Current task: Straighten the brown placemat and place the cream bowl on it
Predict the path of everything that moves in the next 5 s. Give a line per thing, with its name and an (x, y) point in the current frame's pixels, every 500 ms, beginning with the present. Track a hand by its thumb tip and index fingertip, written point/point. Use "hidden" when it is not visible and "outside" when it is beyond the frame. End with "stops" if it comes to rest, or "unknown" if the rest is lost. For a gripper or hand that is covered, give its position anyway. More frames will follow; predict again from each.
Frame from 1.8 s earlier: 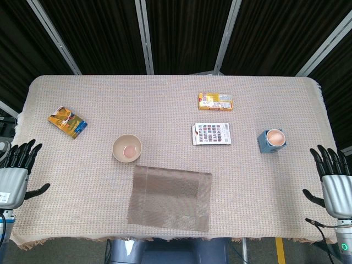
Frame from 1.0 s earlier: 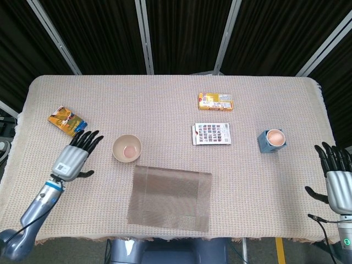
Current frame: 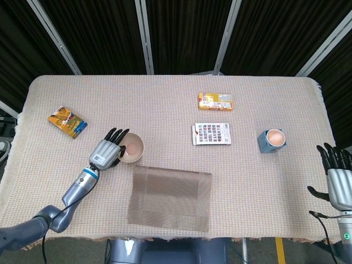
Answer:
cream bowl: (130, 148) (98, 143) (73, 145) (56, 148) (57, 149) stops
left robot hand: (119, 160)/(122, 156) (88, 157)/(90, 153) (68, 163)/(69, 143) (61, 173)/(64, 139) (96, 190)/(106, 165) (120, 213)/(136, 197) (122, 221)/(139, 208) (127, 224)/(141, 214) (129, 223)/(142, 214) (132, 222)/(142, 215) (134, 221)/(142, 216)

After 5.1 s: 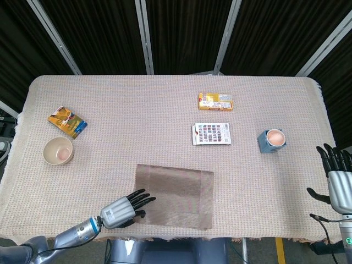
brown placemat: (174, 196) (174, 196) (174, 195) (173, 187) (173, 172) (165, 171) stops
left robot hand: (135, 221)/(142, 217) (137, 217)/(141, 217) (139, 212)/(140, 212) (145, 167)/(148, 162) (141, 125)/(144, 119) (118, 125)/(120, 120) (98, 135)/(95, 103) (70, 160)/(61, 119) (53, 177)/(42, 136) (55, 180)/(46, 139) (57, 181)/(49, 140)
right robot hand: (307, 188)/(317, 147) (307, 188)/(317, 147) (308, 188)/(318, 146) (309, 187)/(320, 146) (310, 187)/(321, 145) (307, 188)/(317, 146) (297, 192)/(303, 151) (260, 202)/(251, 165) (226, 213)/(203, 183) (215, 217)/(189, 192) (214, 215)/(188, 193)

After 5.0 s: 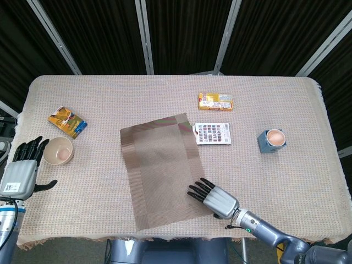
brown placemat: (166, 172) (166, 172) (165, 171) (173, 180) (195, 173) (197, 156) (201, 157) stops
left robot hand: (57, 181)/(49, 140) (58, 181)/(51, 140) (59, 182)/(52, 140) (60, 182)/(53, 140) (60, 182)/(53, 140) (60, 182)/(54, 141) (61, 183)/(56, 142) (71, 183)/(69, 142) (99, 177)/(108, 142) (126, 168)/(139, 144) (140, 163)/(152, 146)
right robot hand: (214, 215)/(188, 193) (207, 214)/(181, 190) (201, 208)/(179, 188) (205, 205)/(200, 199) (235, 178)/(230, 173) (224, 147)/(221, 142) (252, 138)/(239, 116) (275, 147)/(267, 113) (285, 177)/(293, 137) (287, 182)/(297, 142) (290, 180)/(301, 141)

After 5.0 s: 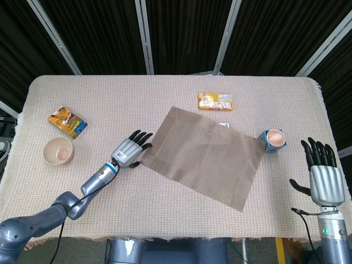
brown placemat: (203, 158) (203, 158) (205, 158) (206, 160) (204, 162) (193, 171) (173, 181) (165, 185) (162, 186) stops
left robot hand: (140, 163)/(152, 146) (143, 162)/(154, 151) (146, 162)/(152, 157) (148, 165)/(152, 161) (147, 172)/(151, 167) (137, 190)/(142, 186) (118, 207)/(122, 203) (109, 212)/(112, 208) (100, 216)/(116, 188) (79, 192)/(89, 155) (63, 176)/(66, 146)

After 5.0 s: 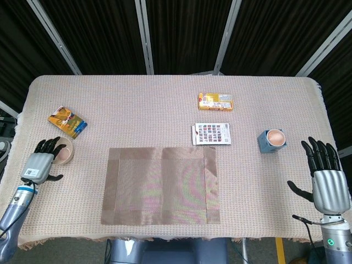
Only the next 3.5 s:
cream bowl: (58, 151) (58, 151) (68, 150) (117, 156) (156, 170) (167, 186) (164, 190) (164, 193)
left robot hand: (63, 176)/(66, 146) (61, 167)/(62, 161) (61, 165)/(62, 162) (107, 170)/(109, 167) (143, 182)/(146, 180) (155, 198)/(157, 195) (143, 196)/(148, 179) (129, 187)/(139, 151)
right robot hand: (288, 182)/(302, 141) (287, 182)/(301, 141) (288, 182)/(302, 141) (290, 180)/(305, 140) (292, 180)/(307, 139) (293, 179)/(309, 139) stops

